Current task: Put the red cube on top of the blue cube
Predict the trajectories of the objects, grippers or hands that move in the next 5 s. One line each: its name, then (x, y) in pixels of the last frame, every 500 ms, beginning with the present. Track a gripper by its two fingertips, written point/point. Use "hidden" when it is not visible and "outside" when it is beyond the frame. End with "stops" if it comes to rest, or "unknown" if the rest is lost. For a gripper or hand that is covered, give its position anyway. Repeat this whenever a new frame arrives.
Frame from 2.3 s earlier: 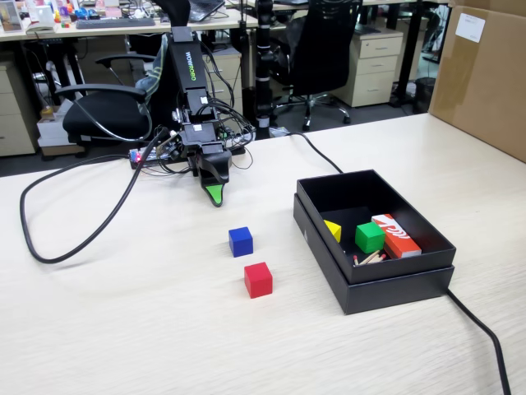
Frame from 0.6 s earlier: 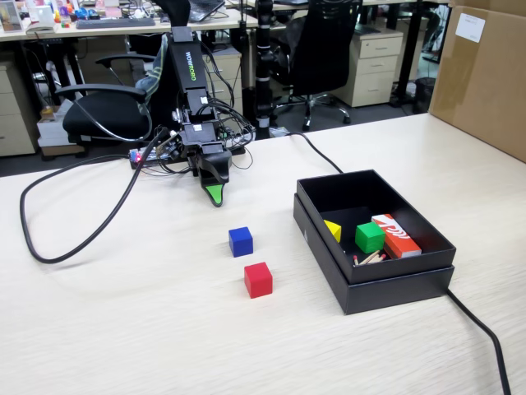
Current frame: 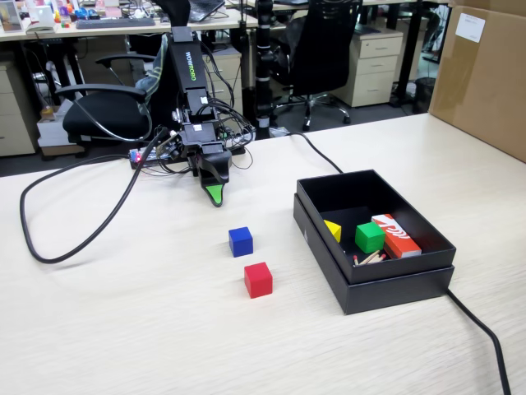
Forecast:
red cube: (258, 280) (258, 280) (258, 280) (258, 280) (258, 280) (258, 280) (257, 274) (256, 260) (254, 245) (249, 230) (242, 214)
black robot gripper: (218, 206)/(224, 183) (217, 206)/(223, 183) (219, 196)/(223, 176) (227, 192)/(232, 182) (237, 222)/(246, 221) (248, 253)/(260, 259) (253, 266)/(266, 278) (252, 254)/(262, 268) (251, 242)/(257, 258) (247, 228)/(251, 244) (241, 214)/(244, 228)

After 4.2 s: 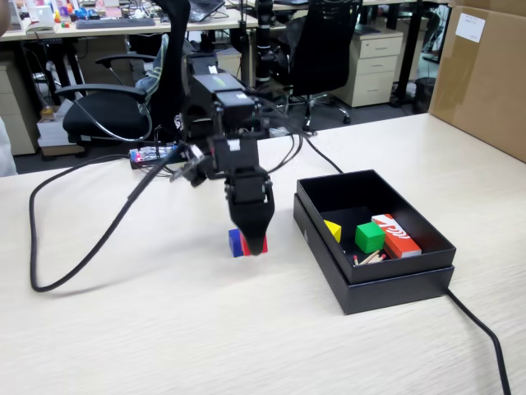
red cube: (253, 239) (246, 223) (239, 207) (240, 216) (240, 224) stops
black robot gripper: (251, 237)/(256, 253) (245, 223)/(248, 237) (238, 208)/(241, 221) (238, 216)/(241, 230) (238, 224)/(241, 237) (239, 225)/(242, 239) (239, 226)/(243, 240) (240, 218)/(246, 231) (233, 194)/(239, 197) (221, 185)/(225, 179) (219, 201)/(224, 185)

